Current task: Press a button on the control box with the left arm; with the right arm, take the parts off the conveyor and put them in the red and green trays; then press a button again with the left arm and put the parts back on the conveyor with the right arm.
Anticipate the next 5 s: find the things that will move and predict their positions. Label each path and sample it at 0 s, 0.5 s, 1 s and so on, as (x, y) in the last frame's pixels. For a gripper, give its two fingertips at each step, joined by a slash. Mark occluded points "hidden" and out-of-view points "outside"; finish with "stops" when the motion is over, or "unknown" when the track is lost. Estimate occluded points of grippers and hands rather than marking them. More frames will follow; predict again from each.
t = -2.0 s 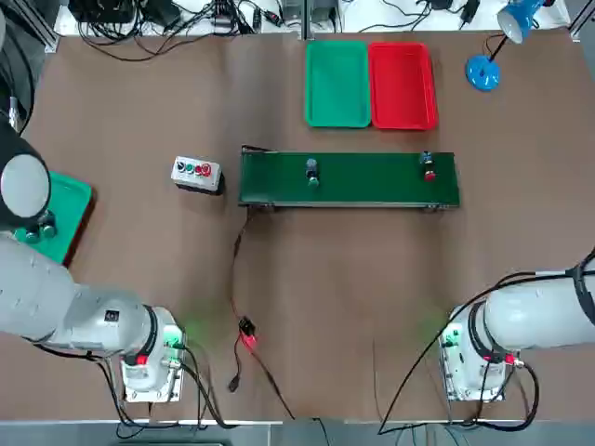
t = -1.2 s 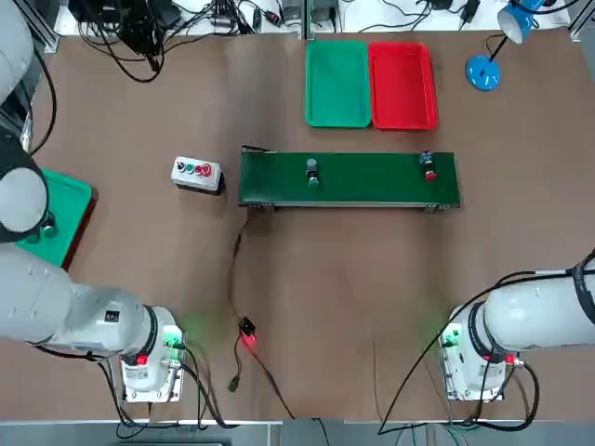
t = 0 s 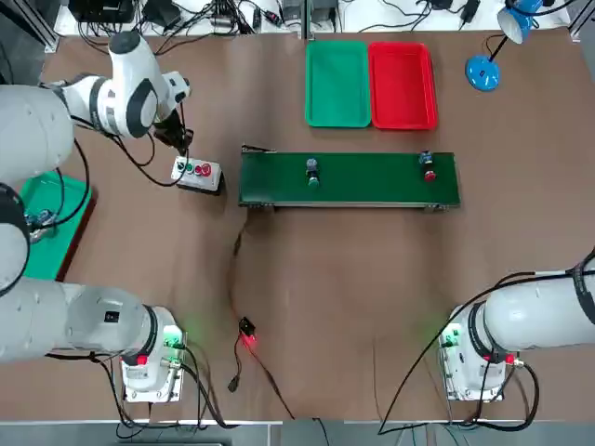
left gripper: (182, 156)/(186, 155) (192, 164)/(195, 164) (193, 168)/(197, 167) (194, 171)/(198, 170) (186, 149)/(189, 148) (177, 126)/(181, 125) (159, 86)/(162, 85) (133, 41)/(137, 40) (112, 28)/(116, 27) (106, 25)/(110, 24) (105, 25)/(109, 24)
right gripper: outside outside outside outside outside (464, 81)/(494, 75) (451, 96)/(479, 93) (432, 124)/(458, 124) (425, 150)/(450, 150) (420, 155)/(443, 153) (421, 161)/(438, 160)

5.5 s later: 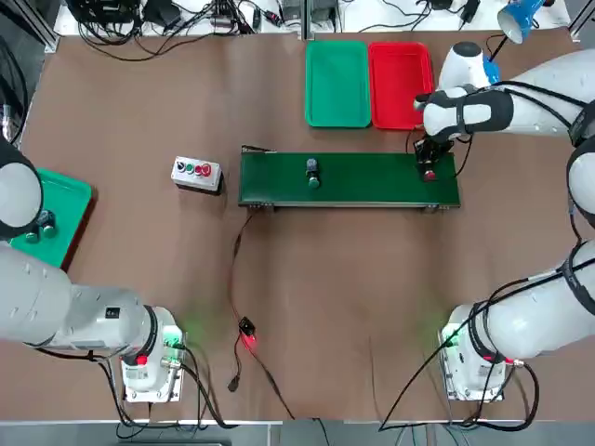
red push-button part: (428, 166) (423, 134) (418, 102) (420, 98) (420, 99) (419, 99) (419, 99) hidden hidden hidden hidden
right gripper: (422, 167)/(432, 166) (417, 135)/(427, 134) (413, 102)/(422, 101) (416, 98)/(425, 97) (409, 93)/(424, 92) (399, 87)/(421, 86) (372, 89)/(398, 88) (330, 118)/(359, 117) (310, 145)/(336, 145) (304, 163)/(328, 163) (306, 172)/(321, 172)

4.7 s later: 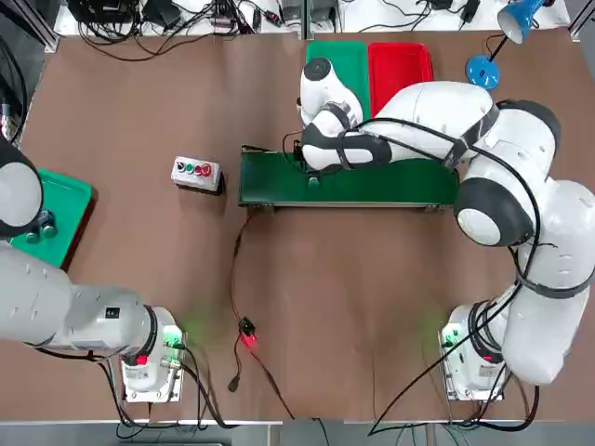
green push-button part: (312, 173) (312, 173) (313, 167) (325, 136) (346, 102) (348, 94) (352, 96) stops
right gripper: (303, 170)/(325, 170) (308, 173)/(318, 173) (309, 166)/(319, 166) (321, 134)/(331, 135) (342, 100)/(352, 101) (343, 93)/(354, 94) (347, 95)/(357, 95) (347, 96)/(359, 96) (348, 87)/(369, 88) (375, 49)/(400, 51) outside

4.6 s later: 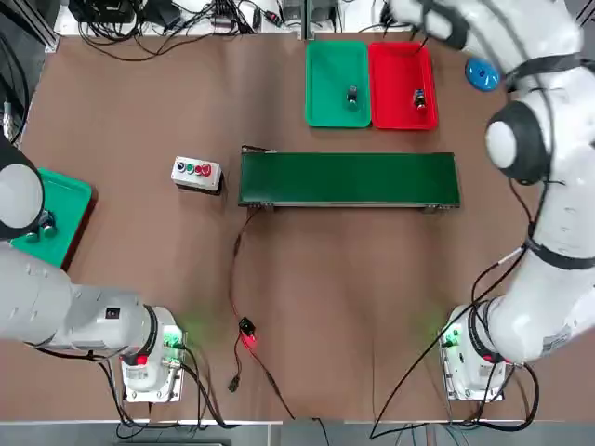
left gripper: (104, 24)/(108, 23) (104, 24)/(108, 23) (105, 25)/(109, 24) (117, 39)/(121, 38) (146, 93)/(149, 92) (170, 141)/(174, 140) (179, 156)/(183, 155) (184, 165)/(187, 164) (186, 170)/(190, 169) (187, 171)/(191, 170) (182, 157)/(186, 156)

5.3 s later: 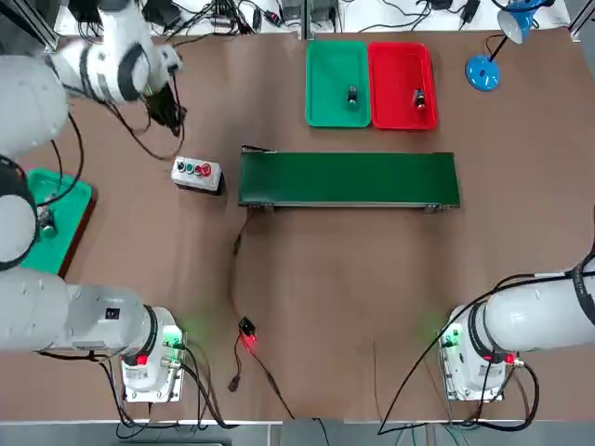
left gripper: (175, 136)/(178, 135) (126, 47)/(130, 46) (111, 28)/(115, 28) (107, 24)/(111, 23) stops
right gripper: outside (466, 18)/(497, 17) (440, 43)/(470, 40) (426, 68)/(452, 65) (418, 83)/(442, 80) (413, 88)/(436, 85) (409, 94)/(431, 91) (408, 96)/(429, 94) (411, 99)/(427, 96) (413, 101)/(424, 98) (419, 98)/(428, 95)

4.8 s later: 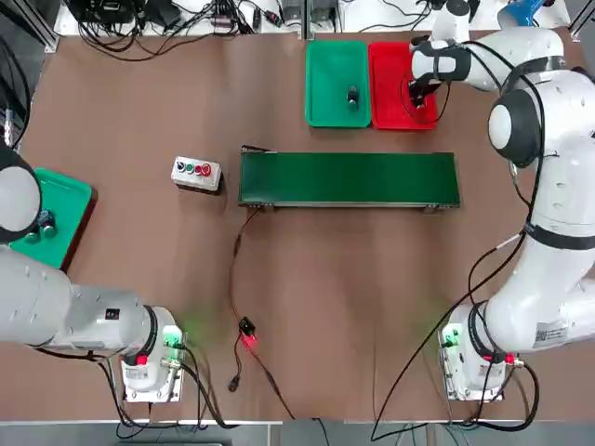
red push-button part: (418, 100) (430, 91) (442, 117) (436, 144) (432, 156) (429, 161) (427, 165) stops
right gripper: (414, 101)/(423, 98) (426, 92)/(435, 89) (437, 118)/(446, 115) (432, 145)/(441, 141) (428, 157)/(437, 154) (424, 162)/(433, 158) (422, 166)/(432, 162) (416, 159)/(433, 154) (399, 112)/(425, 109) (373, 90)/(399, 90) (355, 77)/(380, 79)

